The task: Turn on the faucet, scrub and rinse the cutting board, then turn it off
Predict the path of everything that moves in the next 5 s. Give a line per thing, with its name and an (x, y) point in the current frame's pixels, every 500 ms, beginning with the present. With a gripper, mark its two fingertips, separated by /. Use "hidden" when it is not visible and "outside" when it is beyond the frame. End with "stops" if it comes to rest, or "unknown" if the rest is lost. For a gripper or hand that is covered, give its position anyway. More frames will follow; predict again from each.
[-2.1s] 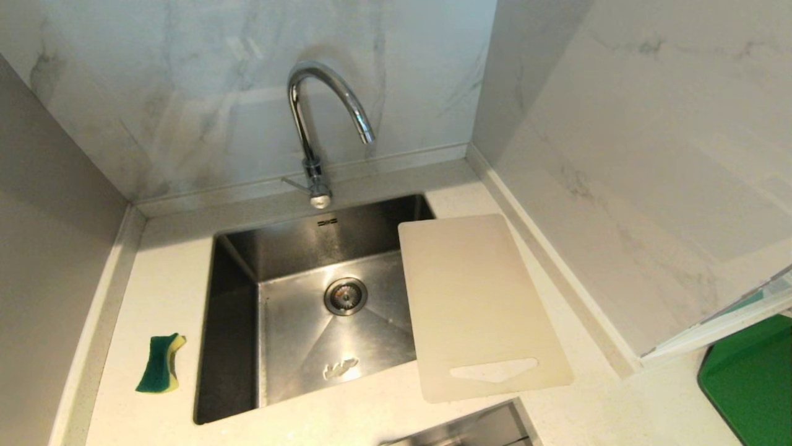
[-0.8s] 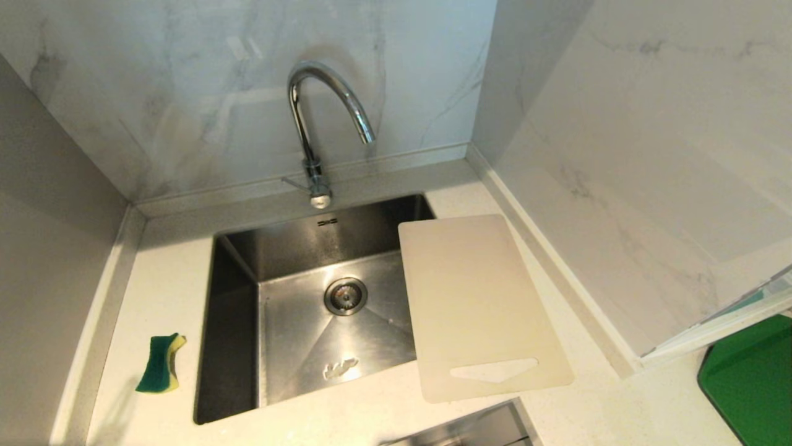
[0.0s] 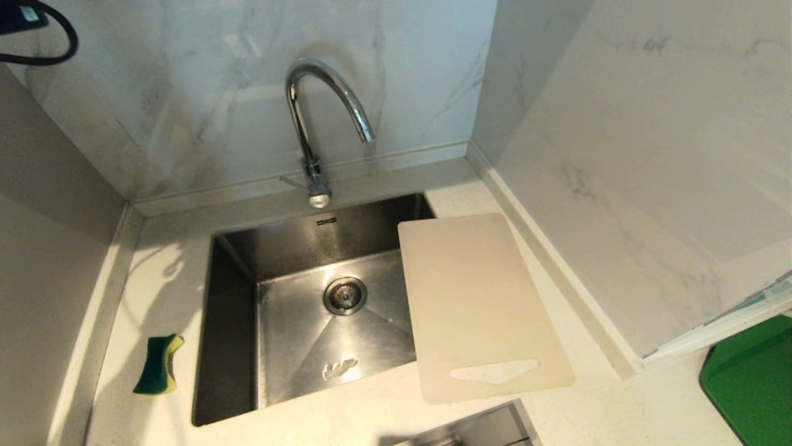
robot's left gripper: (14, 10)/(15, 10) (174, 119)/(175, 118) (231, 163)/(231, 163) (250, 181)/(251, 180) (260, 191)/(261, 190) (268, 189)/(269, 188) (275, 193)/(277, 187) (270, 199)/(284, 166) (253, 202)/(275, 161) (268, 203)/(294, 161) (272, 217)/(298, 177)

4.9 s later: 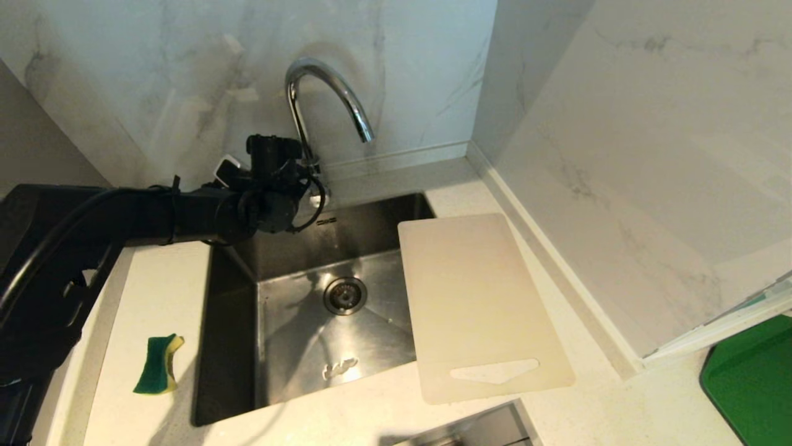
robot's left gripper: (273, 214)/(299, 173) (274, 222)/(301, 183) (273, 226)/(299, 187) (273, 227)/(300, 189) (279, 231)/(307, 194) (284, 219)/(310, 180) (283, 205)/(312, 168) (275, 205)/(308, 173) (266, 210)/(298, 179) (265, 214)/(296, 182) (271, 228)/(299, 194)

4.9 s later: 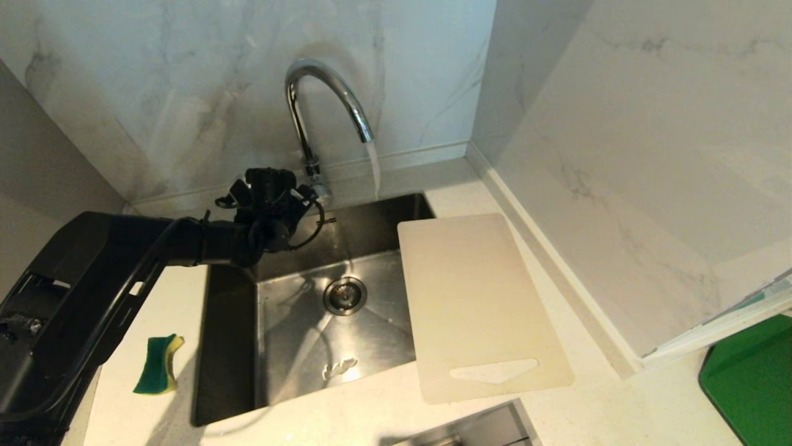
robot's left gripper: (272, 227)/(300, 194) (273, 230)/(301, 195) (275, 222)/(303, 186) (263, 180)/(296, 142) (206, 161)/(254, 124) (132, 161)/(174, 143) (105, 222)/(107, 221) (99, 305)/(101, 304) (129, 329)/(130, 329) (143, 345)/(144, 345) (137, 358)/(164, 347)

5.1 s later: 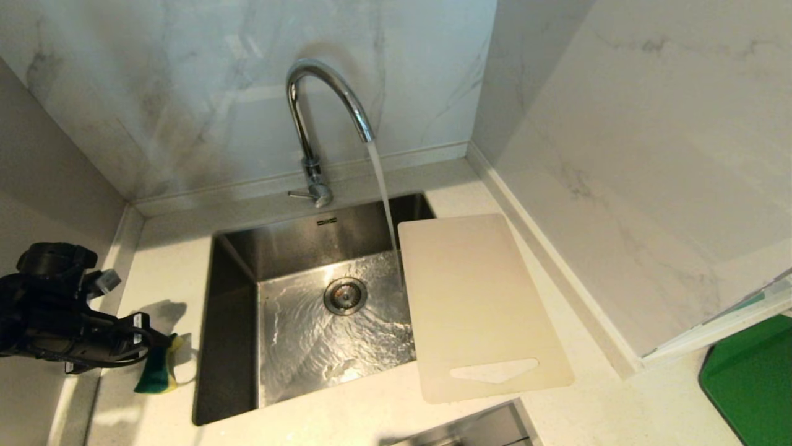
green and yellow sponge: (158, 364) (158, 364) (158, 364) (142, 328) (125, 291) (106, 253) (66, 206) (45, 181) hidden hidden hidden
robot's left gripper: (135, 360)/(166, 347) (127, 367)/(176, 347) (144, 368)/(168, 357) (158, 361)/(159, 360) (148, 331)/(149, 331) (110, 248)/(112, 248) (67, 190)/(69, 189) (31, 171)/(32, 170) outside outside outside

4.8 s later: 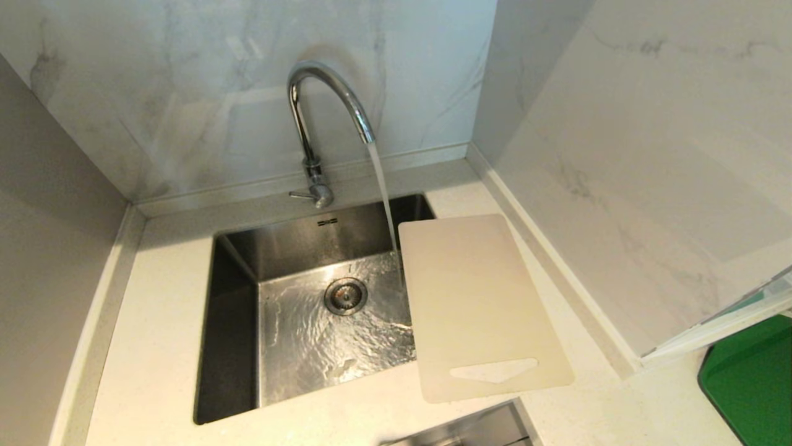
robot's right gripper: outside outside outside outside outside outside outside outside (721, 318)/(722, 317) (629, 323)/(633, 320) (582, 355)/(605, 313)

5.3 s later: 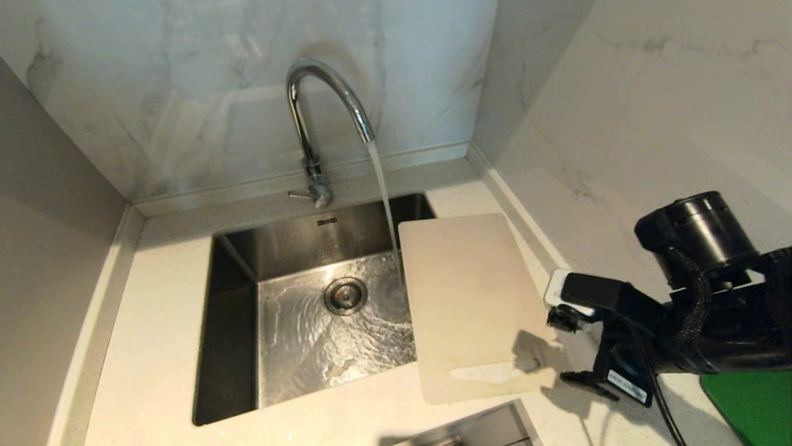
white plastic cutting board: (478, 308) (478, 308) (478, 308) (478, 308) (478, 308) (478, 308) (478, 308) (480, 315) (483, 321) (485, 327) (485, 330)
robot's right gripper: (569, 381)/(585, 324) (555, 430)/(555, 354) (550, 438)/(546, 362) outside/(523, 371) outside/(515, 371) (520, 444)/(514, 371) outside/(517, 379) outside/(520, 388) outside/(522, 393) outside/(527, 401) outside/(526, 405)

